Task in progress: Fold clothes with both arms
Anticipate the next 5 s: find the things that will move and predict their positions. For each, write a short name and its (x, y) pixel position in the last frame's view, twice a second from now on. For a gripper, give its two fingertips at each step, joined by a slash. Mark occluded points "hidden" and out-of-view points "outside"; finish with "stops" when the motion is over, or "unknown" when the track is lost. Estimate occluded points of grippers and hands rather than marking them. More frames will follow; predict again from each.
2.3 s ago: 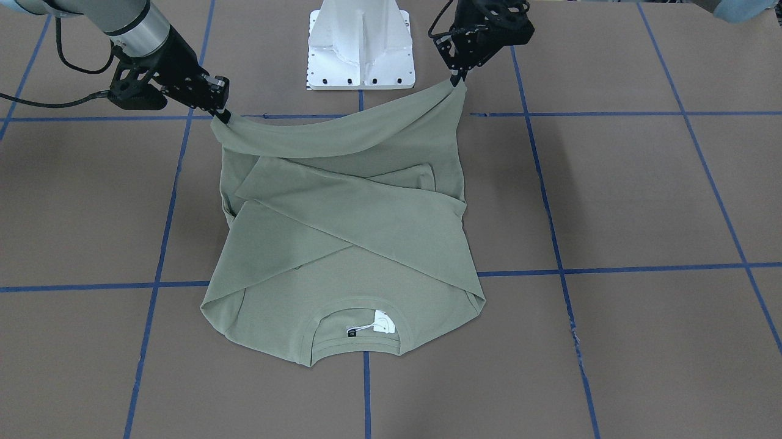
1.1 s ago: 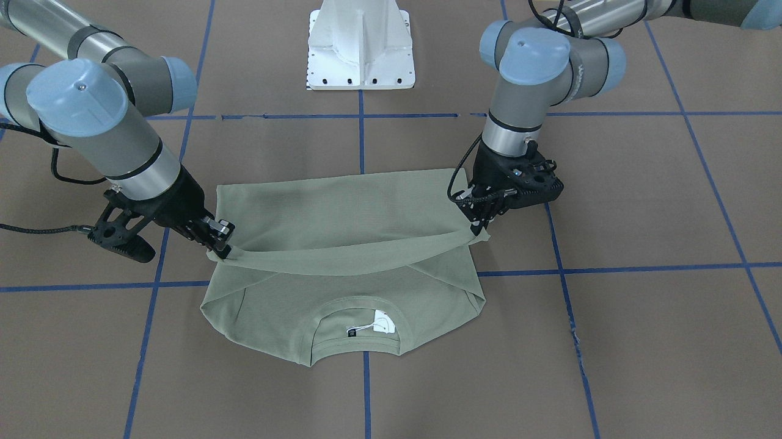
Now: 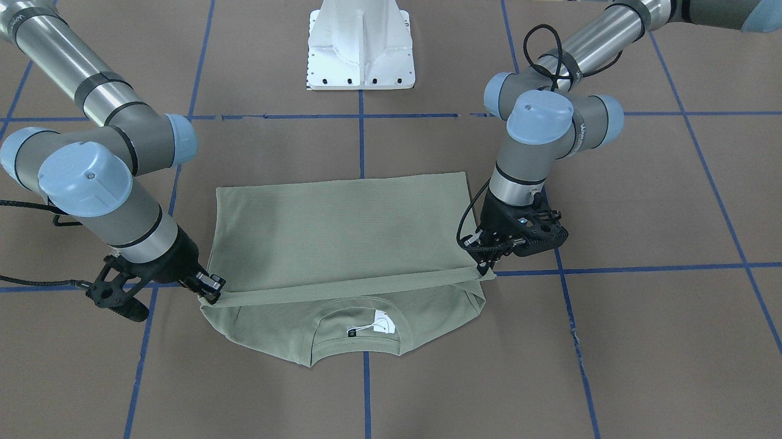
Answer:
robot's left gripper: (484, 272)/(482, 273) (480, 281)/(478, 282) (484, 288)/(482, 288) (485, 296)/(483, 296) (487, 298)/(484, 299) (482, 300)/(480, 301) (493, 295)/(468, 304) (499, 288)/(457, 301) stops
robot's right gripper: (215, 299)/(213, 298) (222, 302)/(220, 301) (219, 305)/(217, 304) (218, 317)/(216, 316) (218, 320)/(216, 319) (222, 320)/(220, 319) (229, 324)/(208, 314) (233, 295)/(195, 282) (233, 224)/(197, 217) (241, 204)/(204, 199) (240, 207)/(211, 202)

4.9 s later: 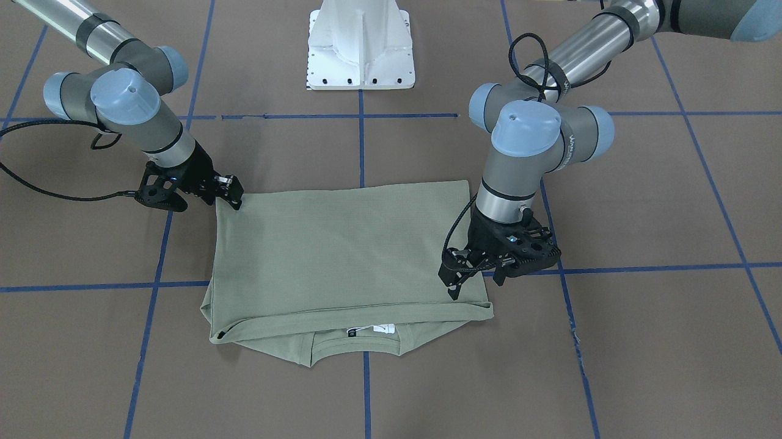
green T-shirt: (345, 267) (322, 247) (299, 226) (278, 205) (262, 182) (252, 167) stops
robot's left gripper: (495, 285)/(453, 296) (496, 285)/(455, 297) (497, 285)/(455, 297) (498, 284)/(456, 296) (500, 281)/(458, 293) (463, 245)/(421, 250) (404, 163)/(368, 168) (392, 140)/(360, 149) (392, 144)/(360, 154) (388, 148)/(361, 156) (373, 154)/(370, 155)
robot's right gripper: (241, 207)/(208, 201) (230, 202)/(228, 202) (206, 164)/(205, 163) (189, 91)/(188, 91) (202, 48)/(187, 49) (222, 80)/(187, 83) (212, 139)/(175, 141) (209, 157)/(172, 158) stops

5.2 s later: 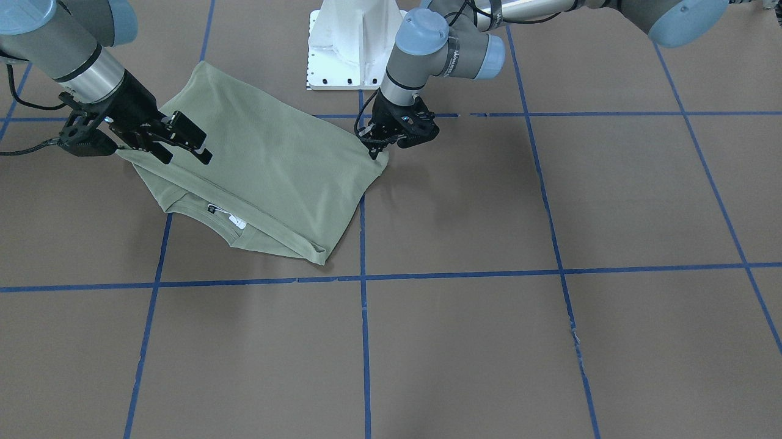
green T-shirt: (252, 167) (279, 184) (303, 203) (324, 224) (338, 244) (341, 262) stops
robot's left gripper: (373, 158)/(373, 158) (393, 187)/(392, 188) (423, 224)/(422, 224) (438, 270)/(437, 270) (444, 314)/(443, 314) (422, 349)/(421, 349) (432, 357)/(411, 361) (459, 350)/(413, 356) (482, 302)/(437, 302) (493, 250)/(447, 248) (495, 241)/(450, 239)
robot's right gripper: (208, 161)/(172, 162) (209, 162)/(172, 163) (212, 165)/(175, 165) (216, 165)/(179, 166) (220, 163)/(183, 164) (221, 162)/(184, 164) (221, 163)/(184, 165) (223, 173)/(184, 176) (251, 189)/(207, 193) (293, 192)/(249, 197) (308, 181)/(267, 188)

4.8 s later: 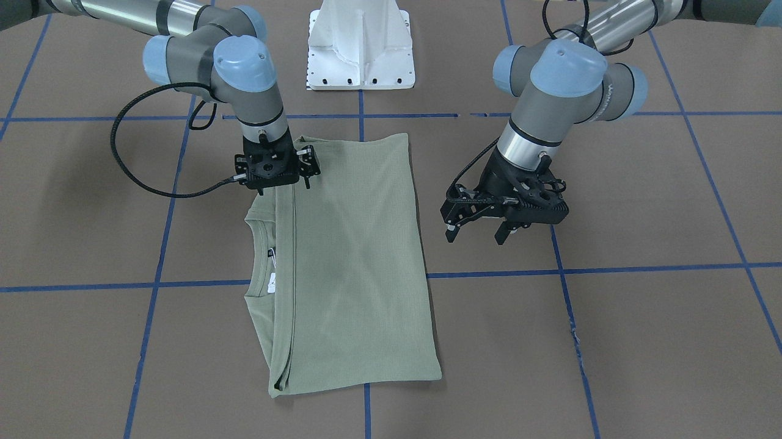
robot's left gripper: (495, 242)/(450, 239) (495, 241)/(450, 238) (495, 242)/(450, 239) (494, 242)/(449, 239) (490, 240)/(445, 237) (486, 238)/(441, 236) (481, 236)/(435, 232) (480, 233)/(433, 228) stops
robot's right gripper: (307, 185)/(265, 192) (301, 177)/(261, 184) (293, 173)/(253, 179) (288, 170)/(248, 177) (277, 171)/(237, 178) (257, 174)/(215, 180) (260, 182)/(215, 189) (292, 207)/(247, 217) (298, 244)/(253, 254) (289, 254)/(244, 265) (288, 255)/(244, 266)

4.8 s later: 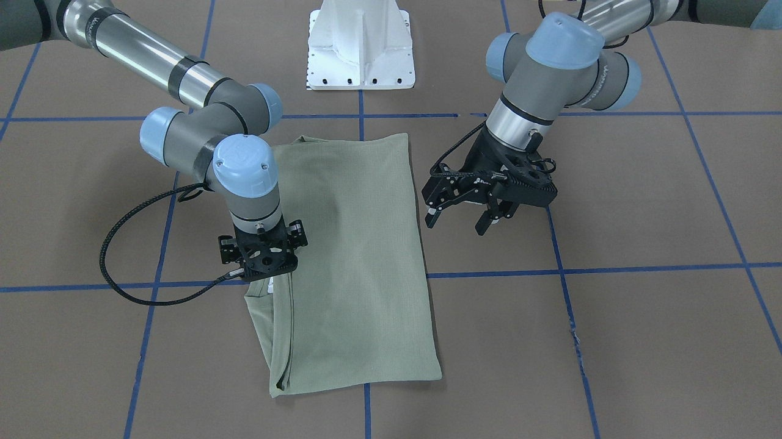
robot's left gripper: (476, 233)/(429, 226) (475, 233)/(428, 225) (474, 232)/(427, 224) (471, 231)/(424, 223) (471, 231)/(424, 223) (435, 195)/(395, 193) (408, 153)/(374, 159) (411, 138)/(379, 148) (413, 137)/(381, 148) stops
robot's right gripper: (289, 255)/(245, 265) (287, 254)/(243, 265) (274, 257)/(229, 268) (256, 261)/(211, 272) (264, 263)/(217, 275) (255, 229)/(207, 242) (251, 180)/(205, 192) (253, 173)/(207, 184) stops

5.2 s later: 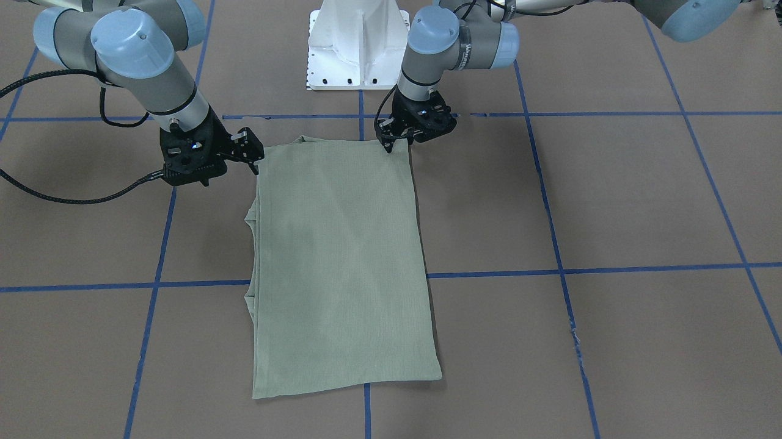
robot's left gripper: (408, 143)/(386, 151) (398, 146)/(391, 148) (392, 142)/(391, 142) stops
robot's right gripper: (255, 172)/(209, 183) (255, 172)/(209, 183) (258, 169)/(213, 178) (282, 146)/(240, 145) (303, 129)/(266, 122) (303, 138)/(267, 128) (307, 150)/(271, 139) (302, 152)/(267, 141) (301, 154)/(267, 142) (298, 154)/(272, 145) (288, 150)/(287, 149)

